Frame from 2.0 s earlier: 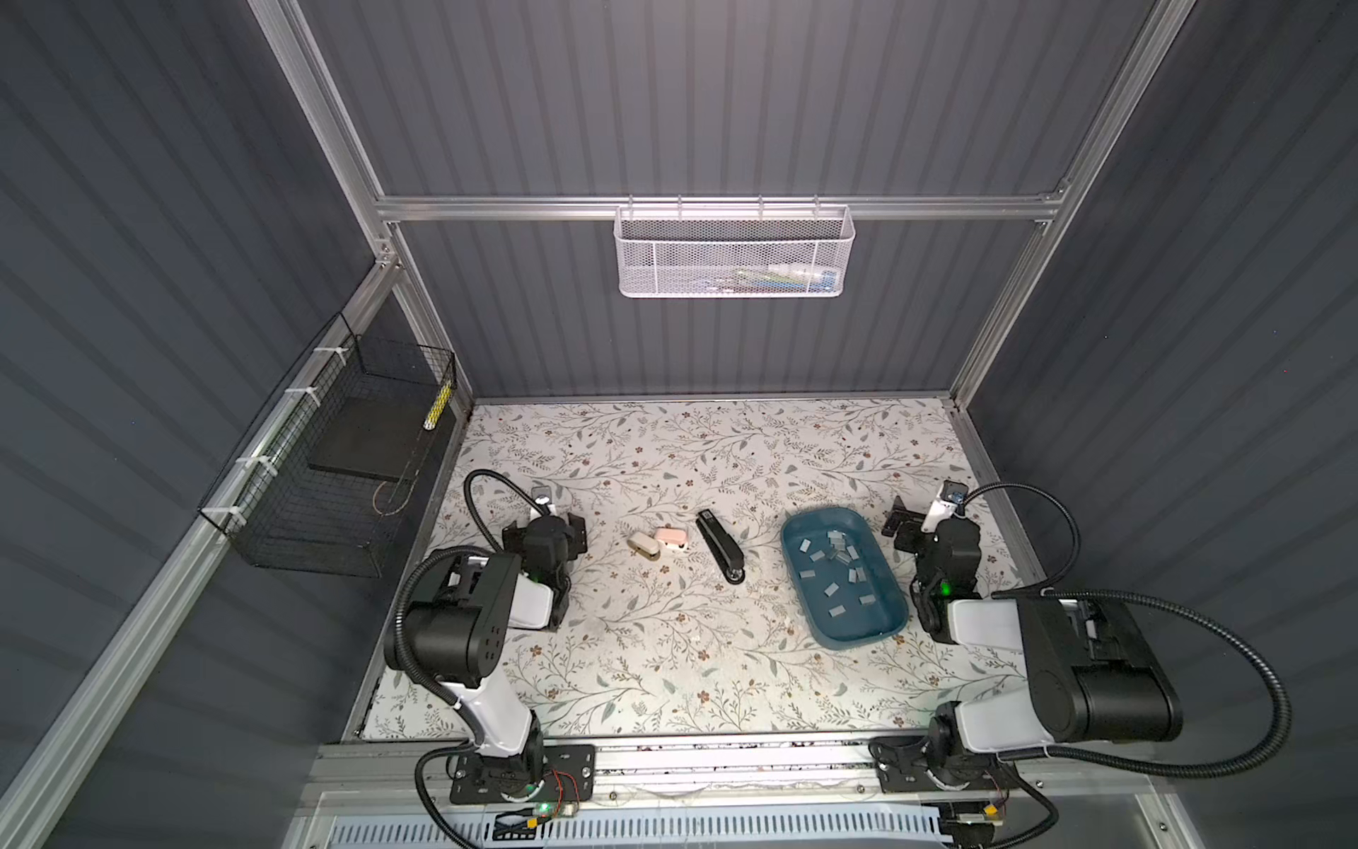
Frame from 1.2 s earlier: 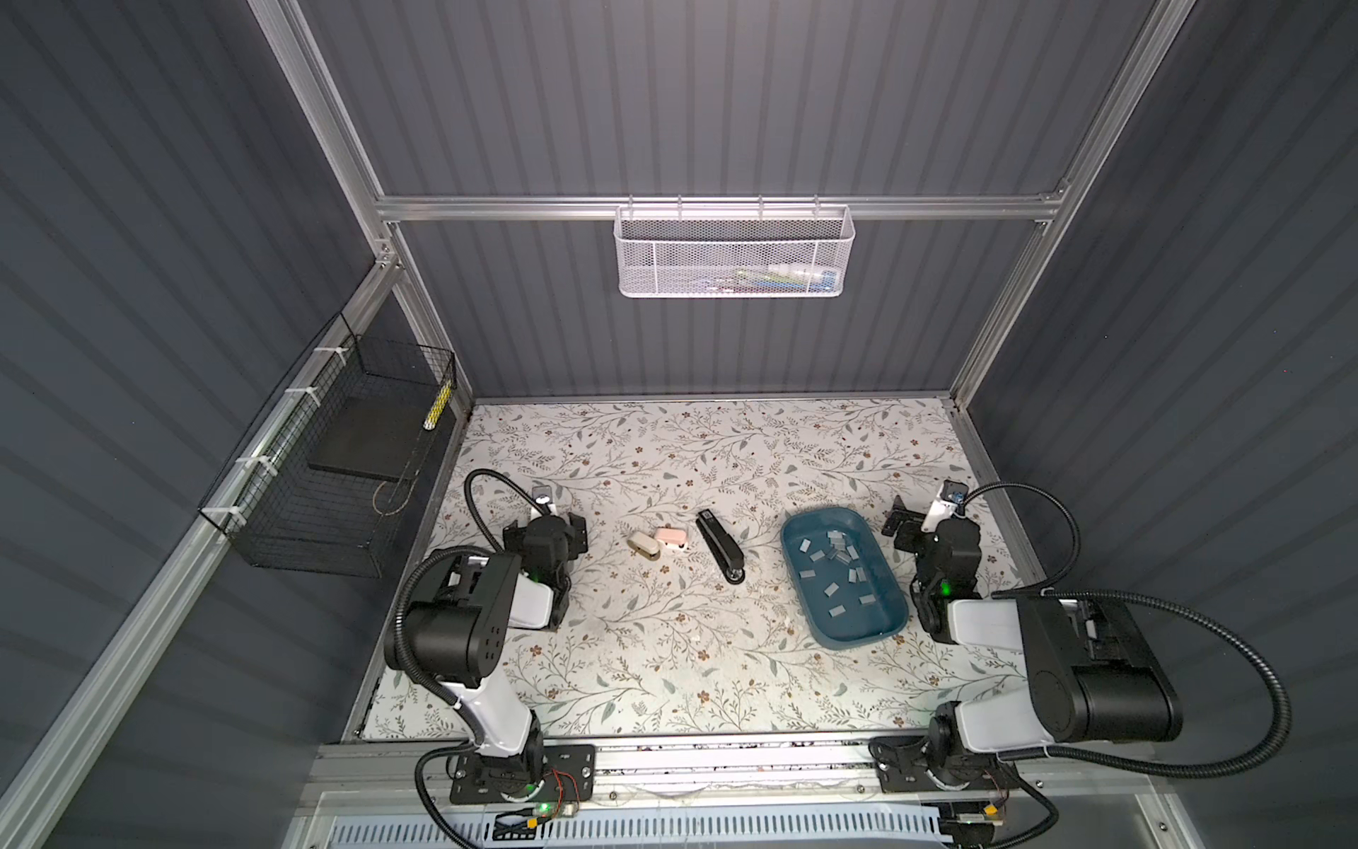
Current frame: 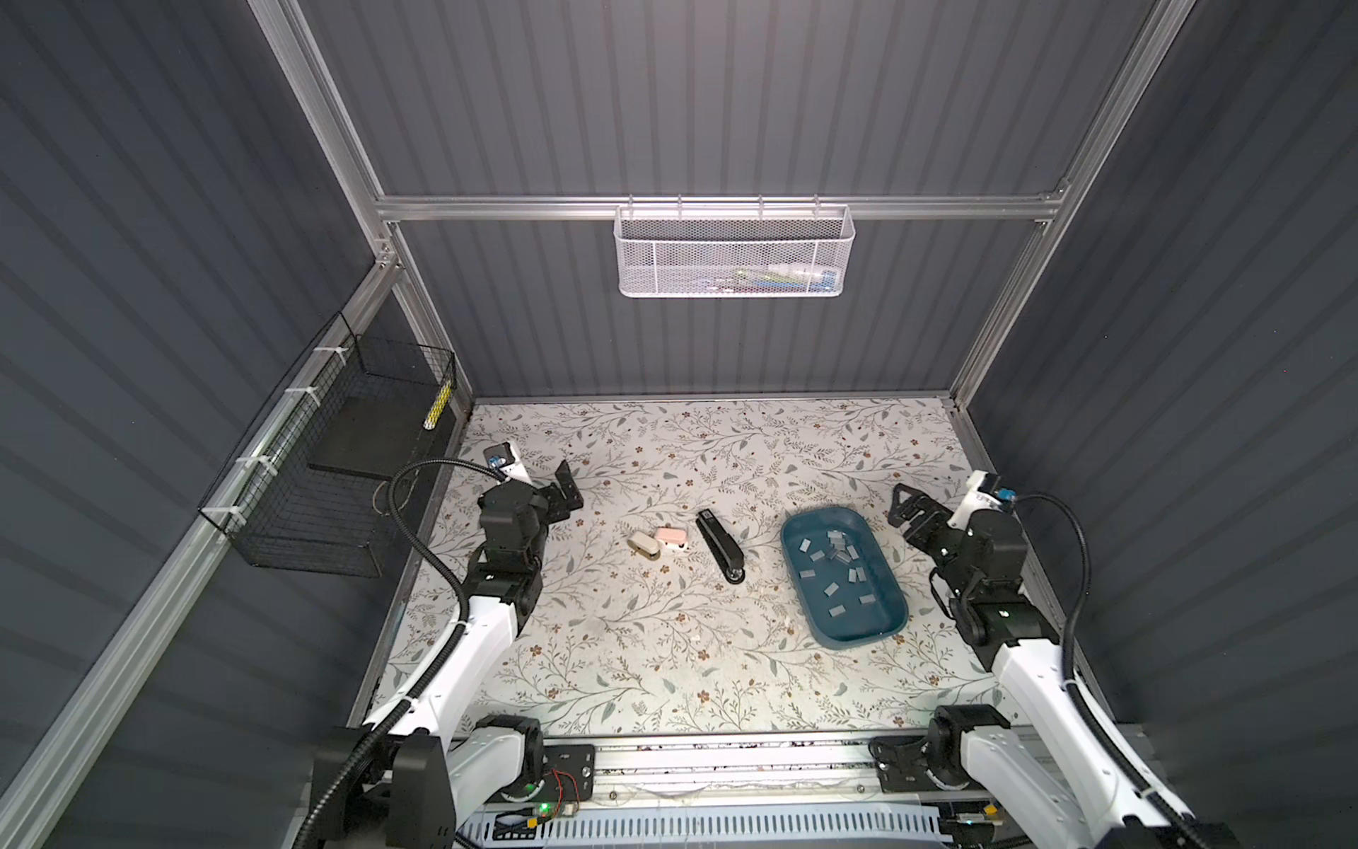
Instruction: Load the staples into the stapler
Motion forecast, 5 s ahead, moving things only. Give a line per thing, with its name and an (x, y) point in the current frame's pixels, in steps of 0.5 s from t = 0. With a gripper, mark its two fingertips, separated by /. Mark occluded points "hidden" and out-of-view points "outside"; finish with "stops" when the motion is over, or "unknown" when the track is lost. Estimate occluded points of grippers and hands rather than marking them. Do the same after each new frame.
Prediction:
black stapler: (721, 545) (721, 545) (720, 547) (717, 551) (714, 554) (712, 557) (710, 558) (706, 556) (705, 554) (714, 510) (709, 527)
robot's left gripper: (510, 482)/(565, 466) (562, 425)/(603, 435) (699, 500)/(698, 535) (742, 539)/(728, 572) (744, 549)/(727, 576) (738, 566)/(729, 577) (737, 562)/(726, 576) (729, 553)/(719, 567) (725, 554)/(717, 566) (727, 506)/(723, 521) (718, 502)/(722, 520)
robot's right gripper: (903, 485)/(944, 511) (857, 499)/(905, 512) (867, 505)/(915, 519) (866, 507)/(914, 520) (863, 508)/(911, 522) (863, 509)/(911, 523) (862, 509)/(910, 522) (861, 508)/(909, 522) (861, 508)/(909, 521) (864, 479)/(904, 492) (801, 515)/(820, 519)

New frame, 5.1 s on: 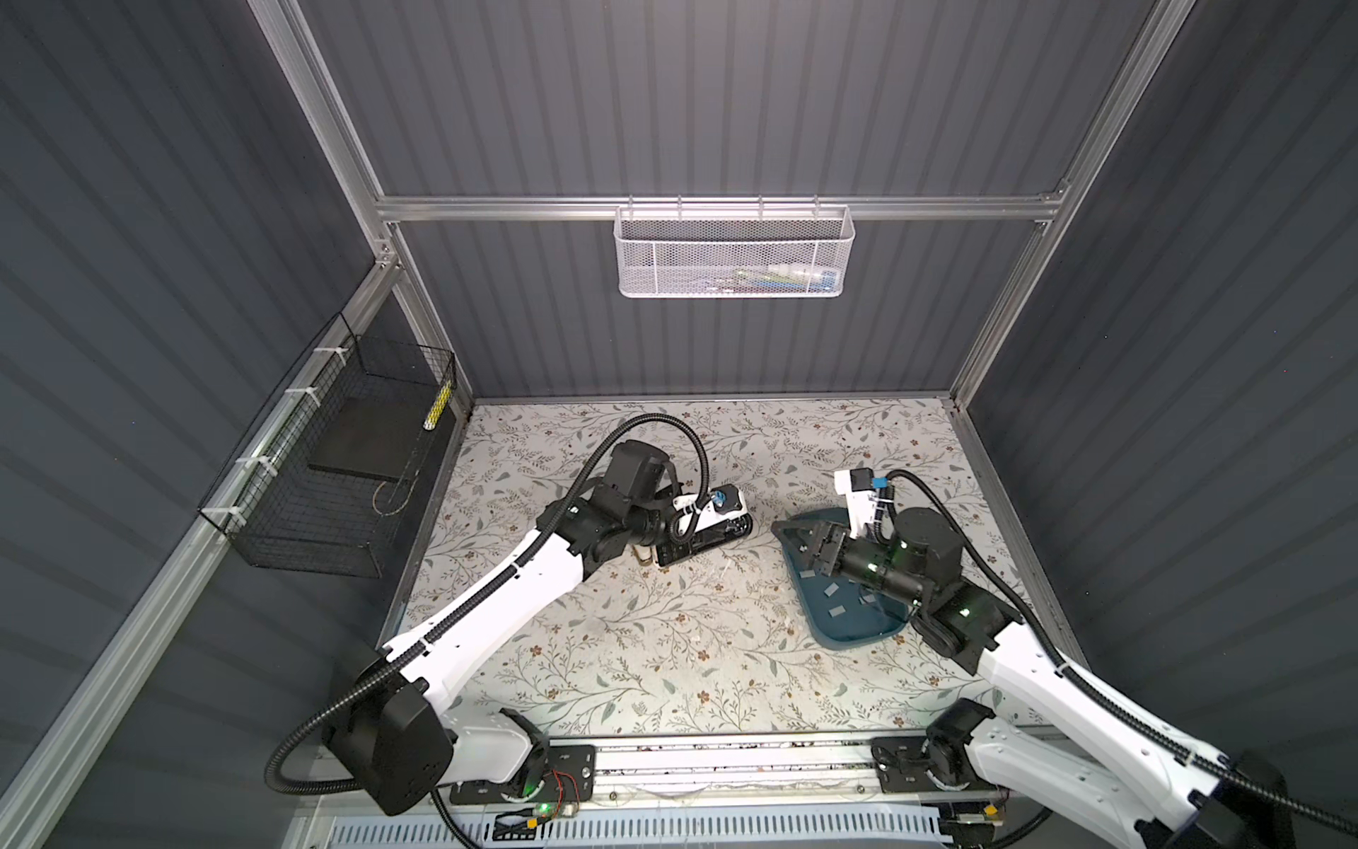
black stapler: (707, 539) (708, 537) (710, 539) (713, 544) (718, 545) (720, 550) (718, 560) (725, 575) (728, 586) (727, 593) (724, 597)
robot's left gripper: (716, 516)/(720, 534) (721, 514)/(726, 532) (724, 518)/(728, 537) (724, 518)/(728, 536) (712, 520)/(718, 538) (711, 531)/(717, 549) (715, 540)/(722, 557) (727, 557)/(731, 574) (735, 568)/(737, 586) (732, 574)/(734, 592) (725, 575)/(728, 593)
robot's right gripper: (777, 524)/(794, 526) (745, 525)/(759, 527) (741, 513)/(749, 515) (744, 515)/(746, 516) (761, 516)/(763, 517) (770, 517)/(789, 522) (794, 517)/(817, 506) (765, 561)/(772, 535) (753, 572)/(757, 550) (740, 576)/(743, 559) (739, 585)/(741, 571)

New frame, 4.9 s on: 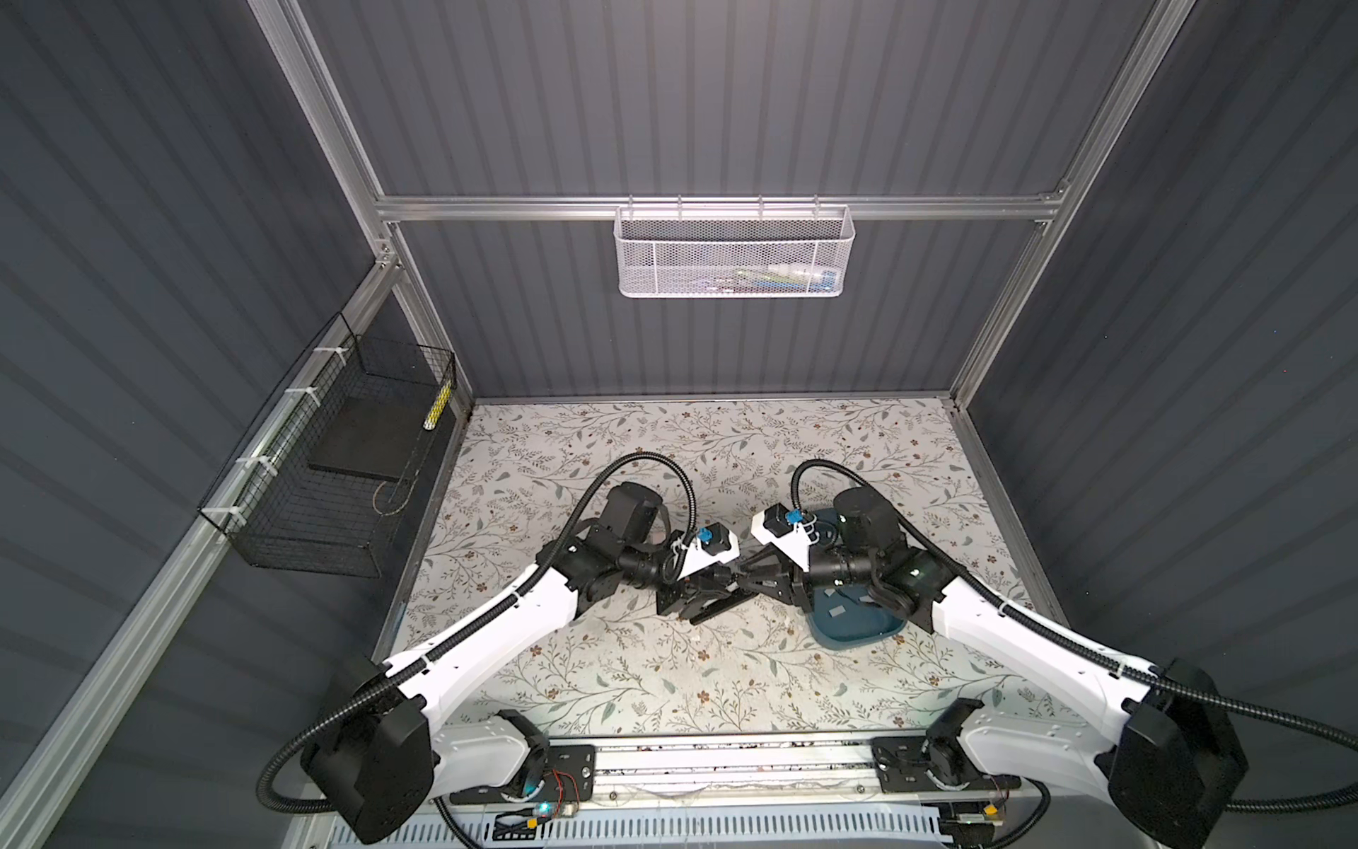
black stapler: (724, 596) (724, 601) (721, 601) (721, 601) (719, 599) (716, 582) (719, 560) (728, 558) (732, 535) (727, 544) (719, 544)
robot's left gripper: (727, 576)/(729, 594) (727, 574)/(729, 592) (726, 571)/(728, 589) (727, 571)/(729, 589) (727, 567)/(730, 586) (710, 535)/(715, 552) (683, 497)/(686, 514) (677, 496)/(680, 513) (642, 456)/(661, 485) (574, 453)/(618, 447) (550, 525)/(596, 503)
robot's right gripper: (739, 582)/(740, 568) (737, 597)/(739, 579) (738, 604)/(741, 582) (732, 608)/(734, 588) (729, 603)/(729, 593) (733, 587)/(733, 576) (752, 574)/(752, 564) (770, 575)/(770, 565) (788, 560)/(789, 552) (764, 565)/(769, 558) (741, 551)/(749, 547)

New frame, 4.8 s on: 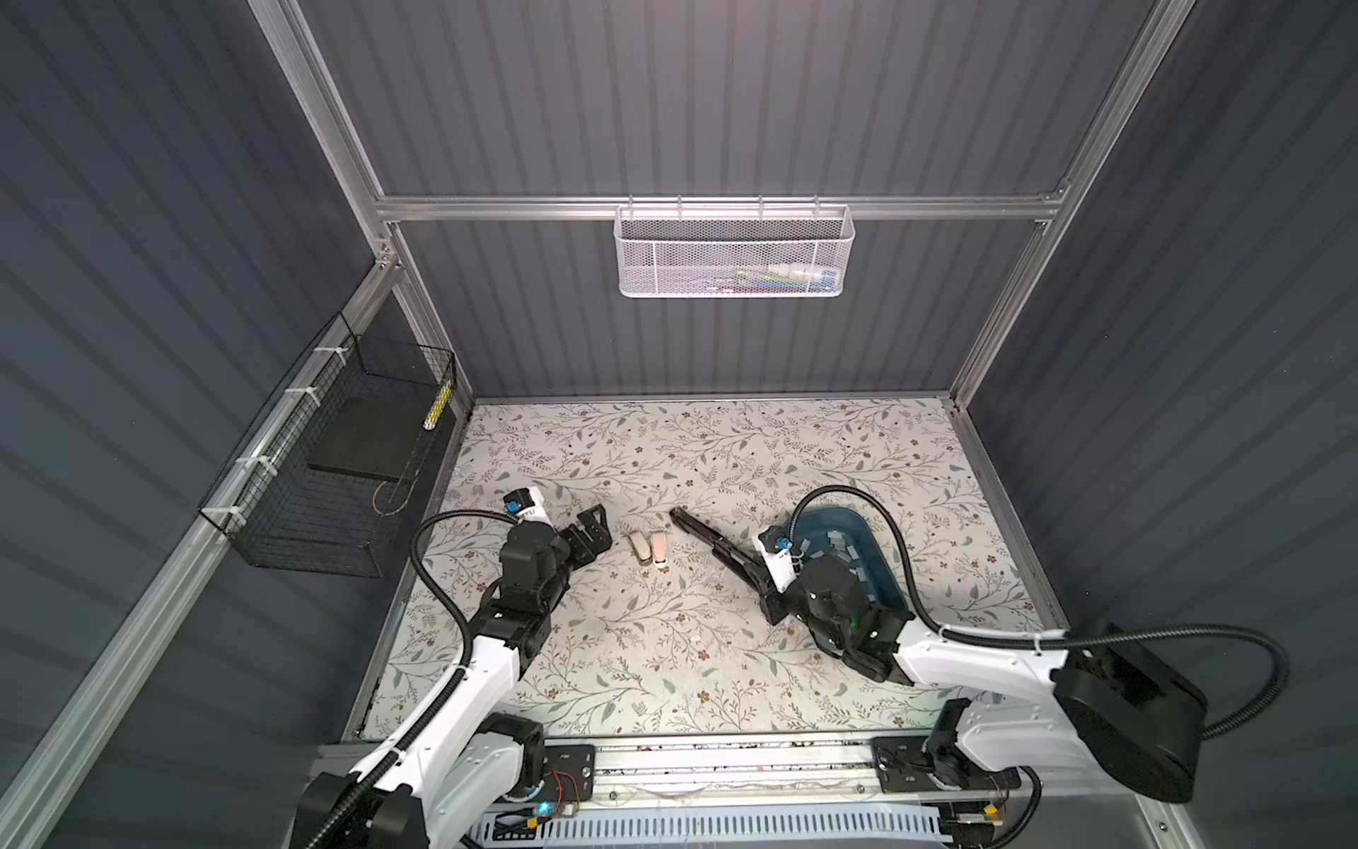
robot's left gripper: (559, 528)/(602, 506) (541, 522)/(588, 499) (537, 523)/(585, 500) (532, 526)/(581, 502) (532, 524)/(582, 503) (544, 495)/(593, 476) (524, 397)/(589, 396) (607, 416)/(636, 467) (657, 474)/(648, 515) (675, 516)/(649, 543) (696, 554)/(664, 571)
robot's right gripper: (747, 565)/(753, 559) (715, 545)/(723, 542) (722, 547)/(730, 544) (700, 543)/(743, 526) (746, 503)/(807, 486) (800, 494)/(855, 489) (781, 501)/(834, 493) (789, 497)/(842, 490) (802, 493)/(855, 492) stops

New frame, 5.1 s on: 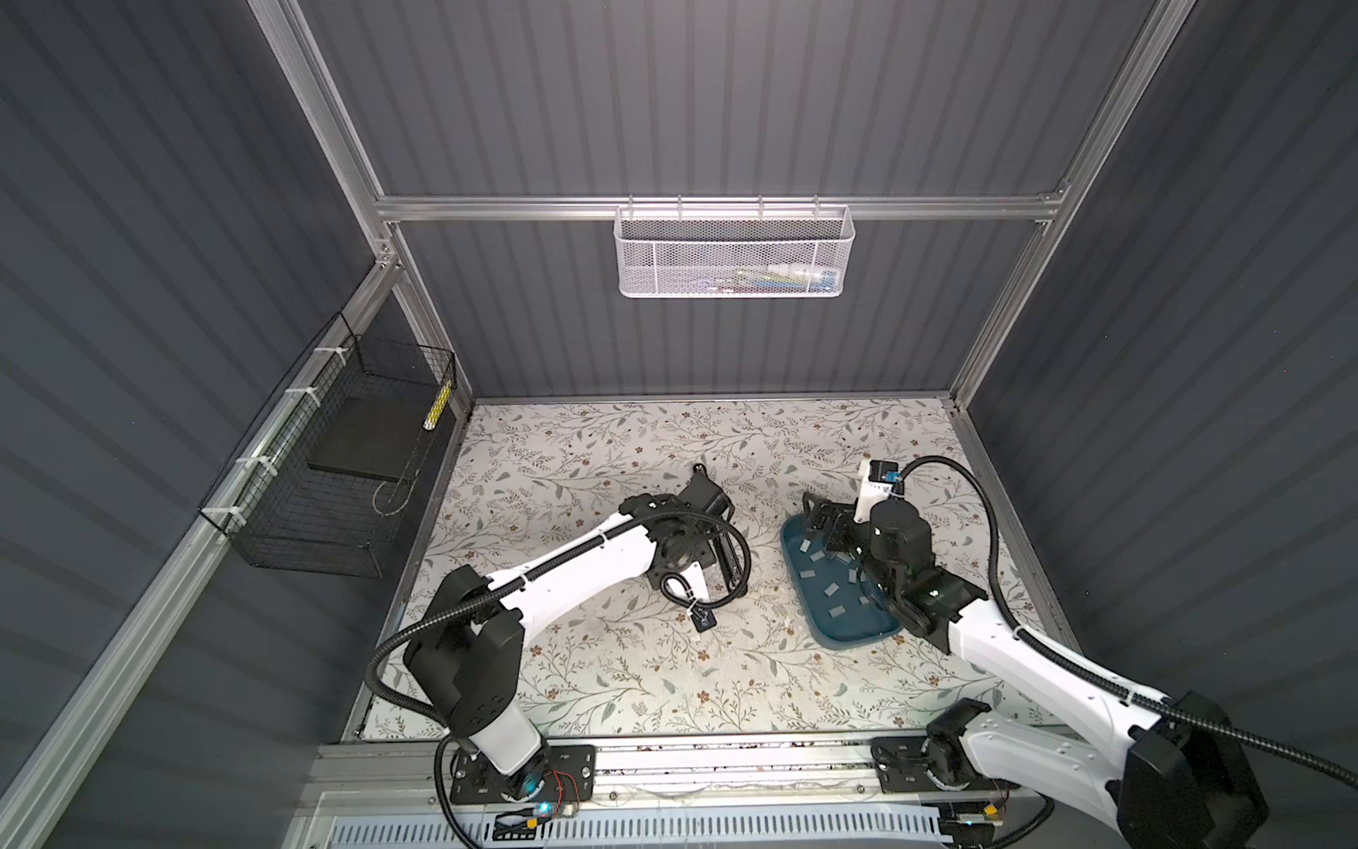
small pink stapler: hidden hidden hidden hidden hidden hidden hidden hidden (713, 486) (723, 522) (729, 537)
robot's left gripper: (697, 555)/(664, 570) (692, 557)/(659, 569) (685, 559)/(653, 569) (674, 550)/(645, 559) (680, 541)/(652, 550) (674, 541)/(651, 549) (670, 540)/(649, 547) (683, 537)/(673, 542) (720, 473)/(726, 486) (715, 529)/(723, 537) (727, 538)/(734, 547)
robot's right gripper: (806, 495)/(855, 500) (806, 496)/(855, 501) (806, 496)/(855, 501) (806, 496)/(855, 502) (806, 497)/(853, 503) (803, 500)/(850, 507) (803, 500)/(849, 507) (807, 499)/(854, 509) (825, 490)/(869, 502) (797, 497)/(823, 498) (755, 519)/(778, 515)

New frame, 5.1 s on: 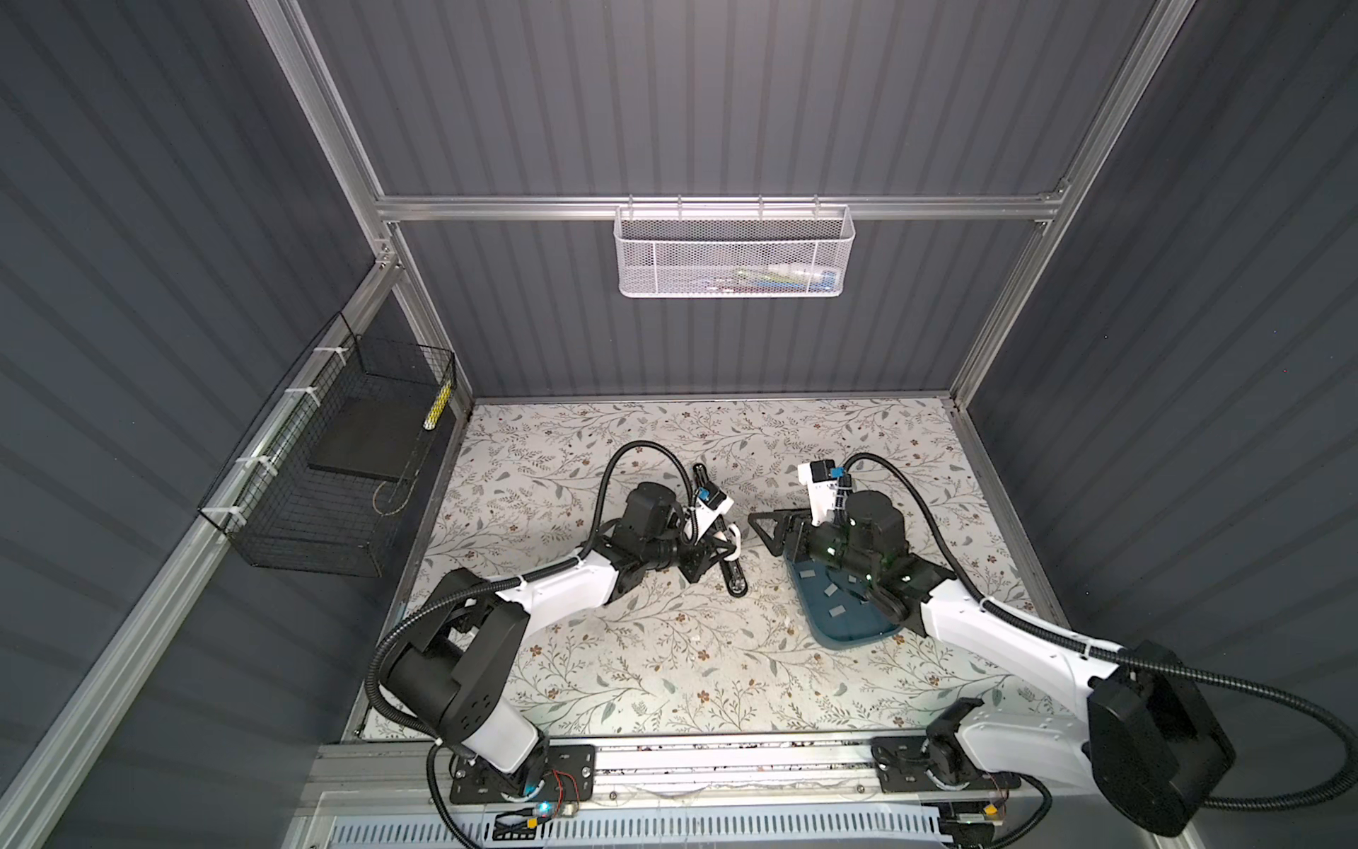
robot's left gripper: (726, 540)/(733, 548) (728, 538)/(735, 546) (727, 536)/(734, 546) (727, 536)/(734, 545) (728, 541)/(734, 551) (726, 544)/(732, 554) (720, 542)/(727, 552) (711, 539)/(719, 550) (708, 538)/(715, 551) (716, 556)/(720, 570) (714, 558)/(719, 572)
robot's right gripper: (750, 518)/(773, 515) (734, 520)/(757, 520) (733, 518)/(755, 520) (741, 521)/(763, 524) (746, 513)/(773, 511) (724, 527)/(752, 524) (728, 521)/(757, 519) (735, 521)/(767, 520) (769, 527)/(802, 505) (734, 548)/(741, 537) (722, 544)/(726, 538)

